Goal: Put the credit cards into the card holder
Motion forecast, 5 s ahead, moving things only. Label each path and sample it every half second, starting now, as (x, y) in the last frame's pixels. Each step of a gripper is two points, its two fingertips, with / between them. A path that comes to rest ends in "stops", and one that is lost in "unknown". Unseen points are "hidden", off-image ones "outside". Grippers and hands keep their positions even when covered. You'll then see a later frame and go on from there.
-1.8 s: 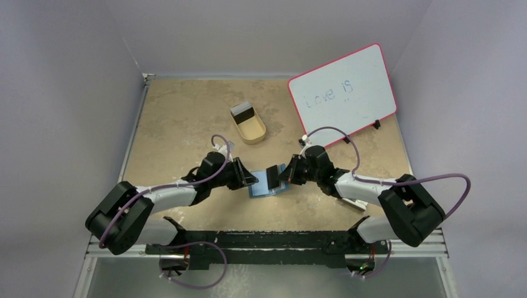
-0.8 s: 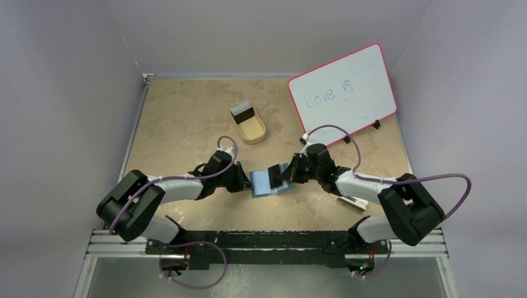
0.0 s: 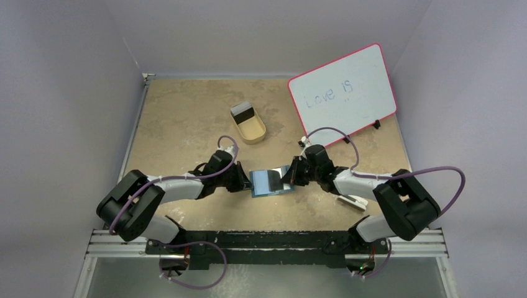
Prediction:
black credit card: (275, 179) (274, 179) (268, 182) (264, 184) stops
robot's left gripper: (251, 186)/(252, 185) (251, 186)/(252, 185) (251, 186)/(252, 185) (251, 186)/(252, 185) (250, 186)/(252, 185) (250, 185)/(251, 185) (245, 181)/(250, 180) (251, 175)/(256, 173) stops
robot's right gripper: (281, 180)/(281, 180) (281, 180)/(281, 180) (274, 182)/(274, 182) (272, 184)/(276, 184) (270, 182)/(274, 182) (266, 180)/(268, 180) (271, 180)/(273, 180) stops

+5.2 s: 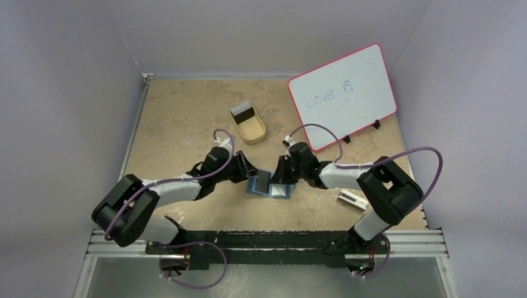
robot's left gripper: (255, 174)/(260, 172) (254, 172)/(259, 170) (254, 171)/(260, 169) (255, 175)/(260, 173) (253, 179)/(258, 176) (254, 177)/(260, 175) (259, 175)/(263, 173) (264, 179)/(267, 178) (269, 180)/(273, 179) stops

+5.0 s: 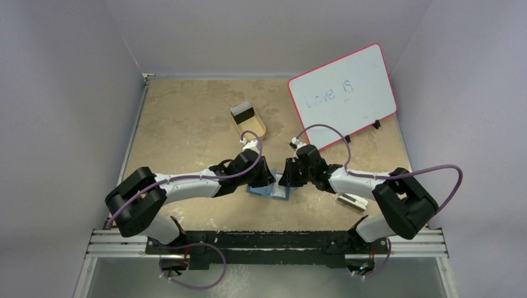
robot's left gripper: (272, 180)/(275, 180) (272, 180)/(275, 180) (271, 180)/(275, 180) (270, 179)/(274, 179) (272, 178)/(274, 177) (275, 176)/(279, 176) (252, 156)/(259, 154) (234, 113)/(247, 114) (231, 108)/(244, 114) (231, 106)/(242, 112) (234, 105)/(239, 108)
robot's right gripper: (280, 182)/(282, 182) (280, 182)/(282, 182) (280, 182)/(282, 182) (280, 182)/(282, 182) (281, 182)/(283, 182) (284, 180)/(287, 180) (285, 173)/(289, 173) (284, 171)/(288, 170) (283, 166)/(288, 166) stops

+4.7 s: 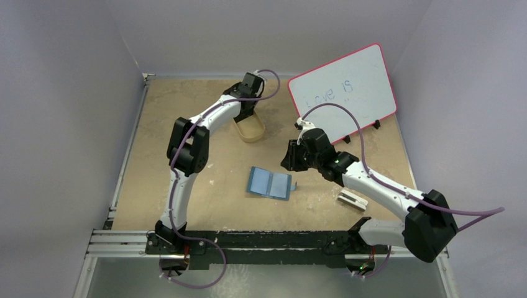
black credit card with chip: hidden hidden hidden (244, 116) (243, 116) (242, 114) (243, 114) (241, 111) (246, 115) (260, 141) (264, 163)
black credit card: (243, 115) (243, 116) (245, 119) (248, 124) (249, 126) (247, 124) (249, 122) (250, 122) (249, 122) hidden (250, 122)
robot's left gripper: (232, 104)/(242, 110) (236, 107)/(238, 108) (240, 106)/(240, 106) (237, 102)/(245, 105) (234, 102)/(245, 109) (233, 103)/(241, 109) (235, 103)/(239, 106) (244, 106)/(244, 107) (246, 98)/(247, 99) (258, 135)/(259, 135) (260, 162)/(261, 162)
robot's right gripper: (282, 163)/(287, 162) (282, 163)/(287, 162) (282, 163)/(286, 162) (281, 163)/(286, 162) (282, 163)/(286, 163) (282, 162)/(287, 161) (283, 162)/(287, 162) (280, 162)/(285, 161) (279, 165)/(283, 165) (277, 167)/(280, 167) (281, 175)/(283, 175)

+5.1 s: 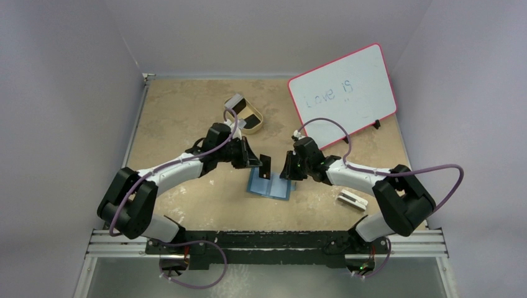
black credit card with chip: (265, 166) (265, 177) (265, 182) (266, 181) (268, 184) (268, 184) (267, 183) (267, 178) (266, 181) (267, 184) (269, 186)
robot's left gripper: (262, 164)/(262, 164) (261, 176)/(262, 176) (262, 180)/(262, 180) (262, 176)/(263, 176) (263, 182)/(264, 181) (264, 182)/(264, 182) (264, 180)/(265, 180) (263, 179)/(264, 179) (264, 176)/(264, 176) (263, 181)/(264, 181) (265, 183)/(265, 183)

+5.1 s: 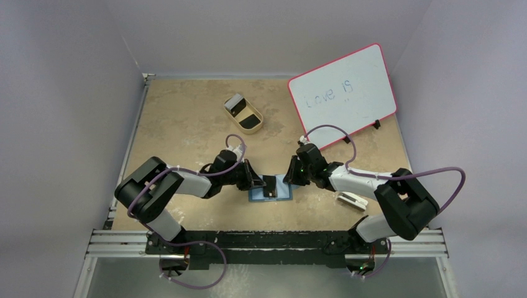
black credit card with chip: (269, 186) (268, 186) (271, 186) (277, 186) (282, 185) (280, 183) stops
robot's left gripper: (265, 184)/(266, 184) (263, 184)/(263, 184) (266, 185)/(266, 185) (272, 184)/(272, 184) (276, 182)/(278, 181) (269, 176)/(272, 175) (256, 147)/(268, 146) (227, 109)/(242, 112) (225, 102)/(238, 109) (224, 102)/(236, 109) (224, 102)/(233, 107)
robot's right gripper: (284, 180)/(287, 181) (284, 180)/(287, 181) (284, 180)/(287, 181) (284, 180)/(287, 181) (287, 181)/(290, 181) (289, 180)/(292, 181) (288, 174)/(293, 174) (287, 165)/(292, 165) stops

